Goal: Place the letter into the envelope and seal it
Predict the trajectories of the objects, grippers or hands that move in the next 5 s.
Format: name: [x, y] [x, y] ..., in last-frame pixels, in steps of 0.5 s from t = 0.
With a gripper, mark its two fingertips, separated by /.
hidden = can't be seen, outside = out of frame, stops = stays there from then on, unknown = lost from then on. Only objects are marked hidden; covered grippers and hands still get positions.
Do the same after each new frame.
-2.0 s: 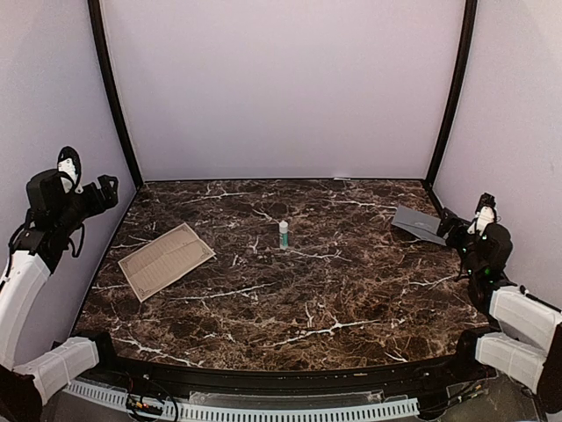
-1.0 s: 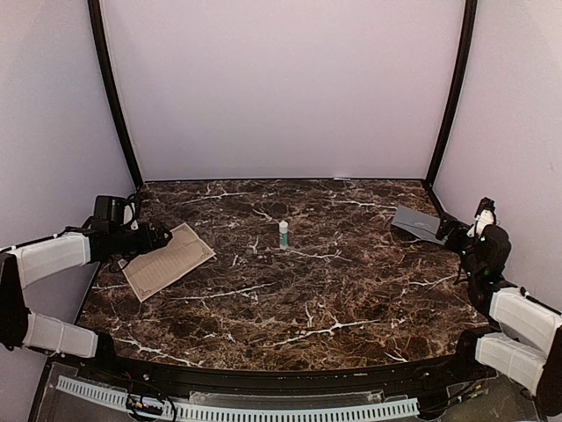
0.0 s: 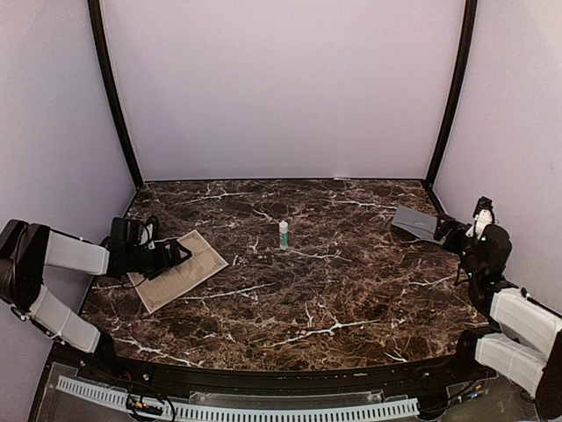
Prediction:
beige paper letter: [177, 270] [217, 291] [235, 302] [249, 311] [249, 311] [250, 311] [252, 311] [253, 308] [252, 307] [263, 293] [275, 278]
robot's left gripper: [171, 267]/[191, 255] [207, 287]/[227, 282] [246, 303]/[267, 304] [199, 303]/[225, 293] [188, 317]/[212, 304] [198, 319]/[211, 310] [202, 319]/[213, 312] [206, 315]/[213, 309] [205, 313]/[208, 311] [212, 296]/[212, 296] [240, 257]/[241, 257]
robot's right gripper: [440, 213]/[467, 224] [413, 206]/[439, 211] [376, 228]/[397, 229] [330, 270]/[350, 273] [310, 293]/[330, 297] [302, 303]/[320, 308] [296, 309]/[309, 312] [292, 307]/[303, 311] [290, 307]/[302, 311] [300, 288]/[315, 292] [327, 227]/[346, 223]

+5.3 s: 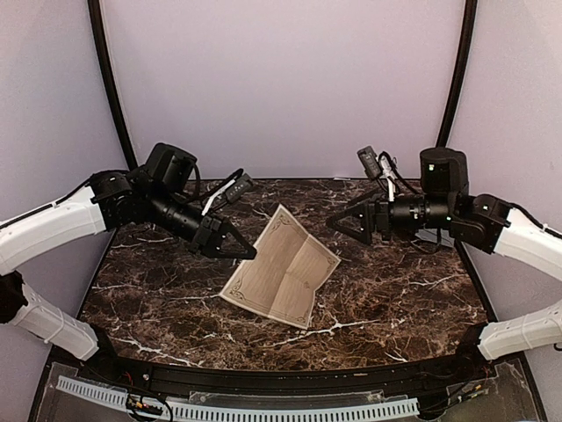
beige paper letter: [282, 269] [294, 273] [292, 277] [293, 283] [300, 275] [326, 252] [329, 251] [327, 256] [318, 259] [310, 261] [313, 250]
robot's left gripper: [255, 255]/[255, 255] [257, 248]/[257, 248] [257, 252]/[257, 252] [257, 251]/[257, 251] [259, 248]/[257, 250] [210, 163]/[226, 171] [249, 204]/[252, 214] [277, 238]/[279, 253] [280, 243]/[280, 244] [276, 243]/[276, 243] [277, 230]/[277, 230]
robot's right gripper: [328, 222]/[341, 209] [322, 240]/[327, 226] [322, 250]/[324, 241] [323, 255]/[323, 251] [326, 249]/[326, 249] [342, 226]/[342, 226] [345, 222]/[345, 222] [342, 225]/[343, 224] [339, 238]/[344, 229] [339, 267]/[349, 254] [333, 270]/[351, 249]

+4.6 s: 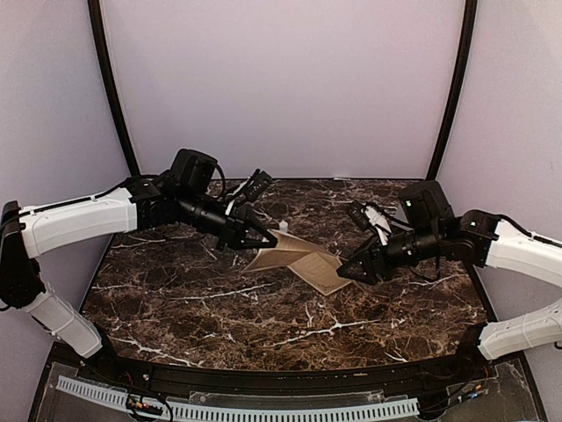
beige paper letter: [307, 259] [313, 252] [313, 256] [311, 254] [307, 258] [304, 266] [302, 271] [300, 272] [299, 272] [306, 256] [306, 254]
robot's left gripper: [276, 243]/[276, 243] [276, 231]/[277, 232] [274, 238]/[274, 238] [229, 183]/[235, 191] [266, 212]/[271, 223] [288, 234]/[287, 246] [292, 248]/[291, 248] [290, 251]/[290, 251] [290, 251]/[290, 252] [289, 247]/[286, 256] [283, 250]/[283, 250]
robot's right gripper: [339, 272]/[349, 259] [335, 265]/[353, 244] [341, 257]/[341, 256] [335, 251]/[335, 251] [324, 240]/[324, 240] [315, 239]/[315, 239] [310, 243]/[310, 243] [341, 225]/[346, 213] [323, 257]/[325, 245] [324, 244]/[324, 244] [328, 240]/[333, 231]

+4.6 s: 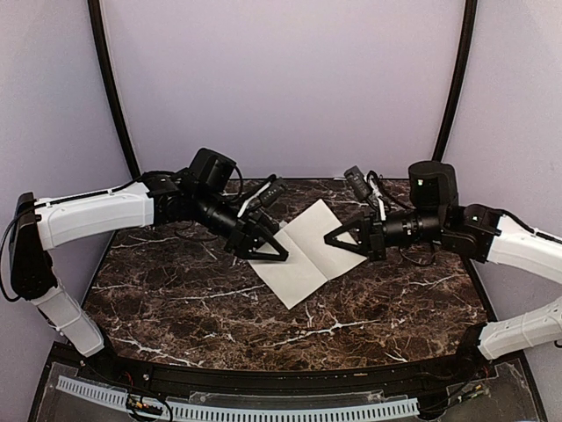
beige paper letter: [307, 253] [305, 254] [304, 254] [298, 259] [291, 263] [288, 266] [287, 268] [287, 269] [281, 267] [280, 254] [282, 216]
robot's left gripper: [287, 248]/[285, 257] [283, 249]/[283, 250] [283, 250]/[283, 250] [284, 248]/[284, 248] [283, 249]/[283, 250] [265, 215]/[263, 226] [275, 227]/[273, 239] [281, 248]/[281, 248] [275, 243]/[275, 243] [274, 231]/[274, 242] [248, 195]/[256, 203]
robot's right gripper: [326, 239]/[326, 238] [330, 235]/[338, 223] [341, 197]/[356, 193] [312, 257]/[319, 246] [301, 262]/[302, 258] [301, 260]/[301, 260] [300, 263]/[300, 263] [297, 269]/[298, 268] [306, 273]/[307, 271] [307, 267]/[307, 267] [311, 228]/[312, 228]

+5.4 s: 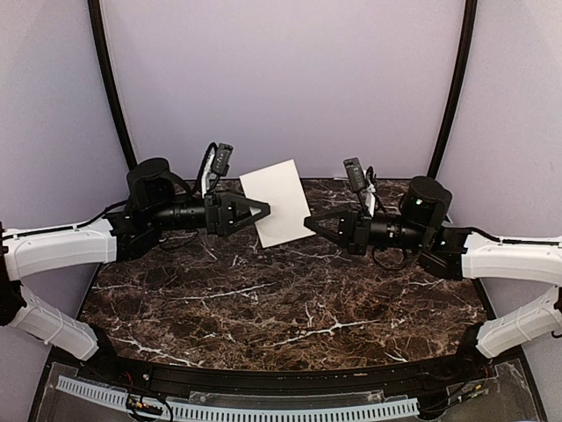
beige paper letter: [278, 204] [278, 199] [261, 189] [217, 184] [204, 184] [204, 184] [205, 186] [207, 188] [209, 190] [210, 192] [231, 209]
gray envelope: [423, 226] [423, 226] hidden [423, 226] [423, 226] [423, 226] [422, 230] [409, 242] [366, 271] [339, 290] [335, 294]
robot's left gripper: [265, 204]/[268, 209] [268, 200]/[267, 200] [262, 197]/[262, 197] [204, 182]/[204, 182] [198, 184]/[199, 184] [199, 184]/[199, 184] [199, 185]/[199, 184] [201, 188]/[201, 188] [202, 190]/[203, 190] [203, 190]/[204, 190] [215, 199]/[216, 199]
robot's right gripper: [305, 222]/[305, 222] [306, 217]/[306, 217] [310, 212]/[322, 205] [367, 223]/[397, 221] [400, 237]/[427, 232] [411, 238]/[429, 232] [421, 237]/[421, 236] [397, 227]/[398, 227] [349, 269]/[349, 269] [309, 254]/[325, 262] [328, 225]/[348, 233]

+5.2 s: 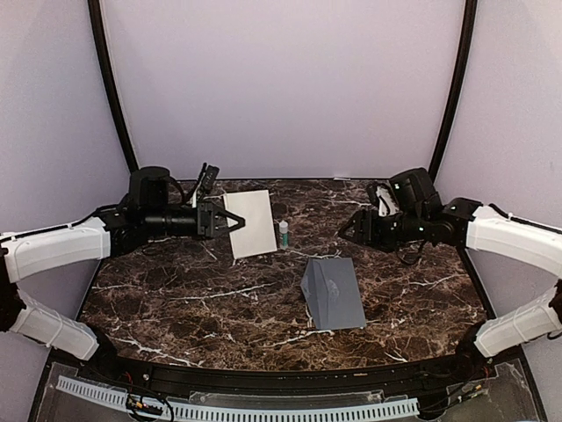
beige paper letter: [250, 224] [301, 287] [305, 288] [302, 291] [299, 288] [297, 294] [298, 297] [299, 298] [302, 298] stops
gray envelope: [335, 294] [335, 294] [335, 294] [335, 294] [332, 294] [328, 294] [324, 296] [320, 297] [317, 299] [312, 298] [309, 297]
robot's left gripper: [243, 223]/[244, 223] [294, 284]/[295, 284] [299, 287]/[299, 286] [295, 289]/[296, 289] [292, 286]/[292, 286] [287, 295]/[287, 295] [288, 297]/[289, 297] [290, 297]/[290, 297] [294, 298]/[294, 298] [299, 296]/[300, 296] [295, 294]/[303, 292]
robot's right gripper: [340, 233]/[360, 239] [353, 261]/[373, 266] [347, 276]/[367, 278] [345, 284]/[365, 286] [339, 284]/[357, 286] [335, 285]/[353, 286] [333, 286]/[351, 287] [331, 288]/[348, 290] [328, 289]/[345, 291] stops

